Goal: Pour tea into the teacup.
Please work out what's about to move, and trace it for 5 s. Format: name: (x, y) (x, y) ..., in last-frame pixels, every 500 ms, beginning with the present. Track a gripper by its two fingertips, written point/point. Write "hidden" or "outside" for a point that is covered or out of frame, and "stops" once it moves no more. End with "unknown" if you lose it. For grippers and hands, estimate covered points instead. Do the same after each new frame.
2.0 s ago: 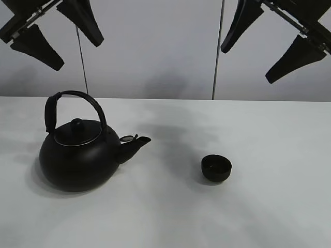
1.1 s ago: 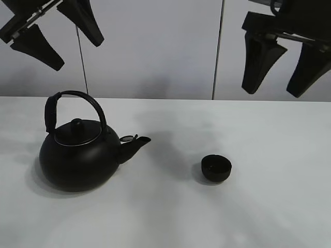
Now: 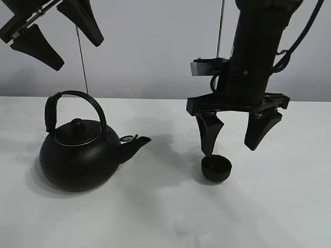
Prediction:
small black teacup: (216, 168) (216, 168) (216, 168) (216, 168) (216, 168) (214, 159) (199, 134) (179, 125) (175, 143) (172, 160) (168, 164)
right gripper: (207, 155)/(250, 149) (201, 169)/(243, 163) (200, 174)/(241, 167) (197, 171)/(238, 162) (194, 172)/(235, 161) (195, 170)/(231, 160) (183, 144)/(212, 136) (163, 136)/(192, 127) (160, 154)/(188, 144) (157, 173)/(184, 161) (153, 177)/(180, 165)

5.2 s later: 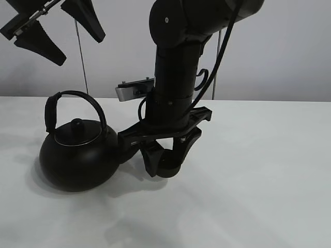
small black teacup: (167, 163) (169, 168) (168, 171) (168, 175) stops
right gripper: (152, 176)/(178, 164) (154, 180)/(180, 167) (151, 182)/(182, 166) (149, 183)/(184, 166) (147, 174)/(185, 156) (163, 138)/(203, 126) (250, 80)/(278, 71) outside outside outside outside

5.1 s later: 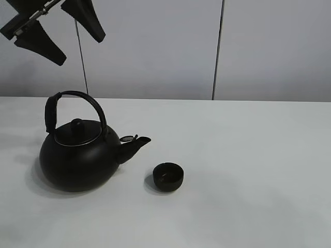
left gripper: (63, 62)/(102, 39) (63, 62)/(102, 39) (63, 62)/(102, 39) (64, 61)/(103, 38) outside outside outside outside outside (30, 102)/(23, 99) (42, 105)/(34, 102)

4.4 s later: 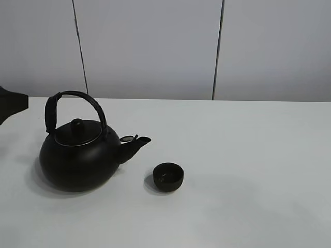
black teapot: (84, 149) (84, 149) (84, 149) (84, 149) (84, 149) (82, 149) (77, 148) (80, 145) (86, 136) (101, 128) (103, 130)
left gripper: (28, 102)/(21, 98) (40, 105)/(32, 101) (51, 107)/(43, 104) (62, 107)/(53, 104) (68, 106)/(59, 103) (67, 106)/(60, 104) (62, 106)/(59, 104) (65, 103)/(62, 101) (74, 94)/(71, 92) (89, 86)/(86, 83) (92, 88)/(89, 86)

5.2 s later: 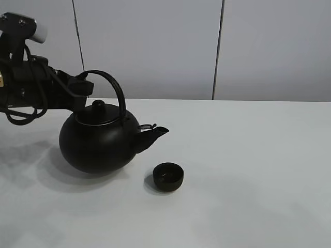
black teapot: (104, 131) (99, 136) (98, 137) (99, 140) (100, 140) (96, 132) (95, 130) (97, 132) (99, 133) (97, 137) (95, 139)
left gripper: (93, 89)/(90, 87) (90, 94)/(87, 92) (89, 94)/(86, 92) (92, 96)/(89, 94) (93, 96)/(90, 94) (90, 89)/(87, 87) (90, 86)/(87, 84) (92, 88)/(89, 86) (95, 89)/(92, 87) (94, 92)/(91, 90) (92, 94)/(89, 92)

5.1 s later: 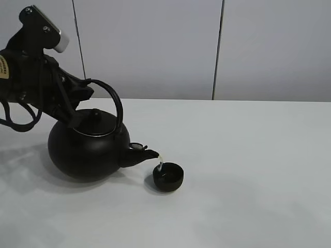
black teapot: (94, 139) (92, 141) (91, 141) (99, 137) (109, 127) (98, 126) (74, 125) (58, 135) (54, 144) (52, 150) (52, 155)
left gripper: (92, 95)/(88, 92) (90, 96)/(87, 94) (90, 97)/(87, 95) (92, 94)/(89, 92) (96, 85)/(93, 83) (79, 84)/(76, 82) (51, 83)/(48, 81) (36, 93)/(33, 91) (33, 100)/(30, 98) (32, 107)/(28, 105) (32, 112)/(28, 110)

